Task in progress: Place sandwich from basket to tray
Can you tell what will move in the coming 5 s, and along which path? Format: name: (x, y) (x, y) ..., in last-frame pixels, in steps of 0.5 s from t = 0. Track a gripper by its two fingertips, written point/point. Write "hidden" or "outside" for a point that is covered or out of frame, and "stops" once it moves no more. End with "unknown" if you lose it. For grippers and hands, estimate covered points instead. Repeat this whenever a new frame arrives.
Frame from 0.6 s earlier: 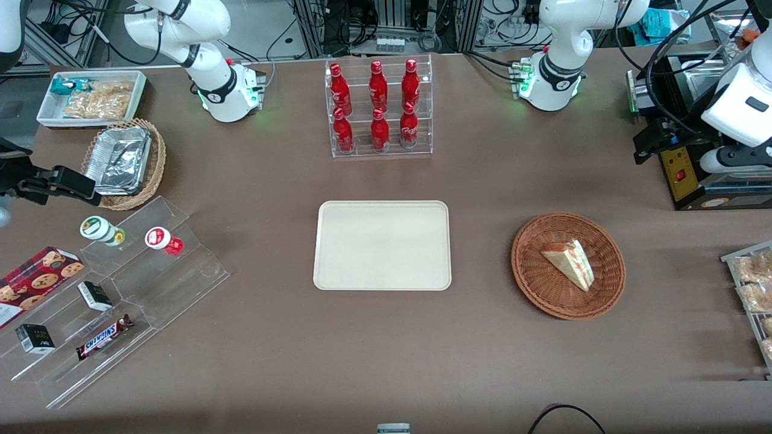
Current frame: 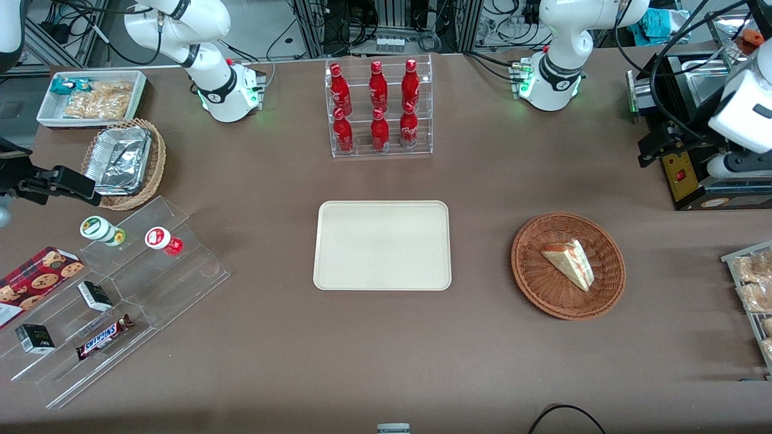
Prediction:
triangular sandwich: (571, 262) (571, 262) (571, 262) (571, 262) (571, 262) (553, 256) (491, 248) (409, 246) (392, 244) stops
gripper: (642, 163)/(693, 159) (607, 215)/(646, 199) (579, 253)/(607, 231) (563, 261)/(586, 238) (560, 263)/(574, 245) (563, 256)/(570, 248) (476, 235)/(486, 229) (395, 236)/(406, 232) (384, 232)/(395, 231) (383, 232)/(398, 232) (382, 228)/(416, 226)

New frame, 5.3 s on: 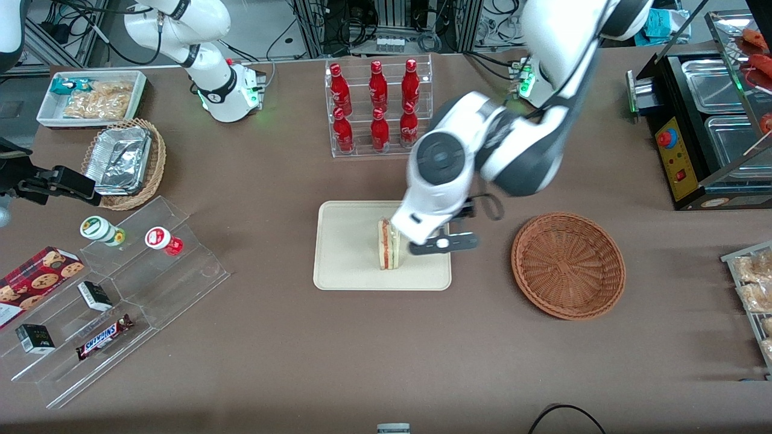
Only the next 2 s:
gripper: (415, 224)/(455, 219) (505, 203)/(548, 197) (586, 192)/(632, 186) (625, 182)/(672, 175) (630, 180)/(680, 173)

